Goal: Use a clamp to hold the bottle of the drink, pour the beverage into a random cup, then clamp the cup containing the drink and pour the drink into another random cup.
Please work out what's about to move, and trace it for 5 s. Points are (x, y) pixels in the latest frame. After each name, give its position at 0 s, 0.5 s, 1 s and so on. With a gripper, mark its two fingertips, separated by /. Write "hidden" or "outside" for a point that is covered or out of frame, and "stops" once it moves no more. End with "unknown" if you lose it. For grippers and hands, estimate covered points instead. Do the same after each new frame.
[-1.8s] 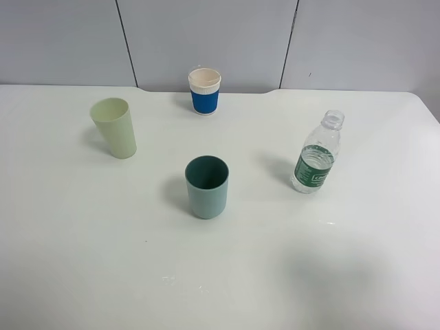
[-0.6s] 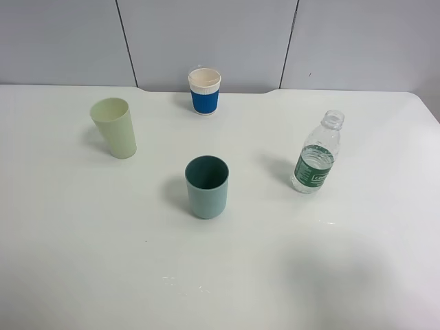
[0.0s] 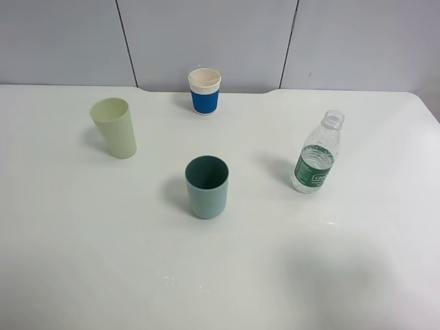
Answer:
black robot gripper: outside outside outside outside outside outside outside outside (348, 143)/(349, 137) (320, 173)/(322, 168) (312, 195)/(321, 189)

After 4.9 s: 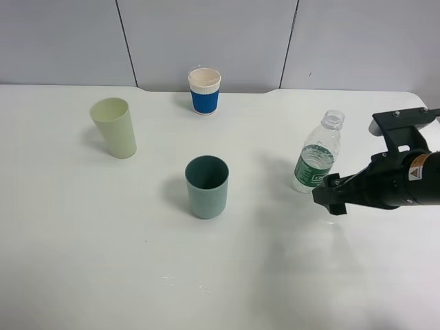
clear plastic bottle with green label: (317, 154) (317, 154) (317, 154) (317, 154) (317, 154) (317, 154) (317, 154) (316, 154) (316, 153) (323, 137) (331, 115)
black robot gripper: (313, 195)/(316, 190) (311, 194)/(335, 186) (309, 192)/(353, 182) (306, 197)/(357, 184) (302, 194)/(353, 181) (294, 180)/(344, 164) (286, 166)/(336, 149) (294, 163)/(328, 151) (298, 162)/(326, 153) (302, 146)/(332, 137) (308, 125)/(339, 117)

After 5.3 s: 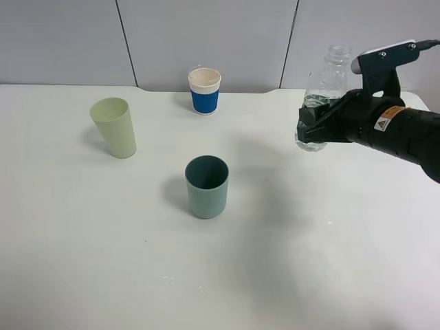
clear plastic bottle with green label: (322, 101) (306, 80) (283, 78) (255, 93) (245, 108) (243, 116) (243, 115) (242, 111) stops
black robot gripper: (300, 113)/(331, 105) (287, 99)/(317, 86) (268, 100)/(295, 82) (245, 114)/(267, 90) (236, 126)/(254, 98) (236, 133)/(248, 102) (240, 131)/(245, 99) (242, 128)/(241, 95) (245, 126)/(239, 94) (249, 125)/(237, 93) (251, 123)/(235, 92)

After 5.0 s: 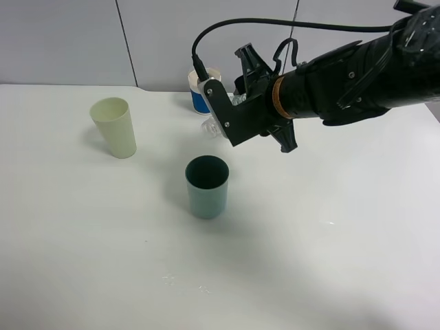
black robot gripper: (251, 122)/(235, 92) (252, 122)/(234, 92) (252, 119)/(231, 92) (252, 118)/(230, 92) (253, 117)/(230, 92) (253, 116)/(230, 91) (254, 115)/(229, 91) (254, 115)/(229, 91) (254, 115)/(229, 91) (252, 116)/(226, 93) (252, 115)/(226, 93)

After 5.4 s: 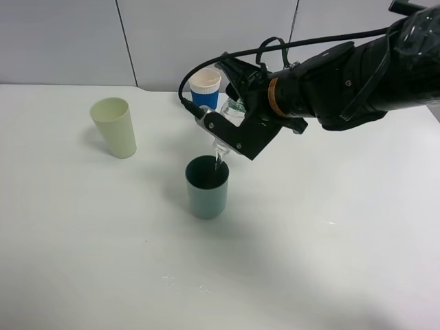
clear plastic bottle with green label: (239, 106) (239, 106) (239, 106) (237, 107) (236, 108) (237, 108) (238, 109) (241, 107) (278, 89) (304, 96) (315, 83)
black robot gripper: (253, 113)/(225, 93) (254, 113)/(225, 94) (254, 113)/(225, 94) (252, 114)/(223, 95) (251, 115)/(221, 96) (252, 110)/(222, 100) (247, 122)/(229, 93) (234, 124)/(253, 96) (261, 104)/(289, 85) (284, 112)/(313, 97) (293, 100)/(324, 89)

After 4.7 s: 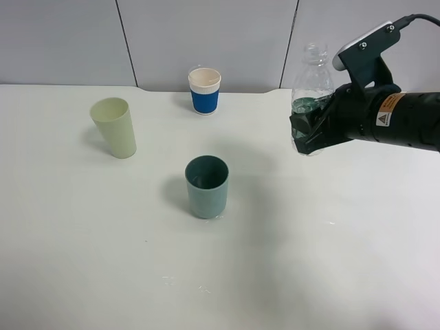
clear plastic bottle with green label: (311, 102) (316, 75) (302, 100) (299, 107) (299, 112) (298, 124) (296, 129) stops
black robot gripper: (291, 120)/(320, 105) (294, 92)/(324, 82) (282, 111)/(312, 103) (279, 114)/(308, 108) (279, 120)/(308, 116) (279, 130)/(308, 126) (275, 137)/(311, 130) (270, 131)/(317, 123) (294, 100)/(343, 92) (345, 59)/(389, 53) outside

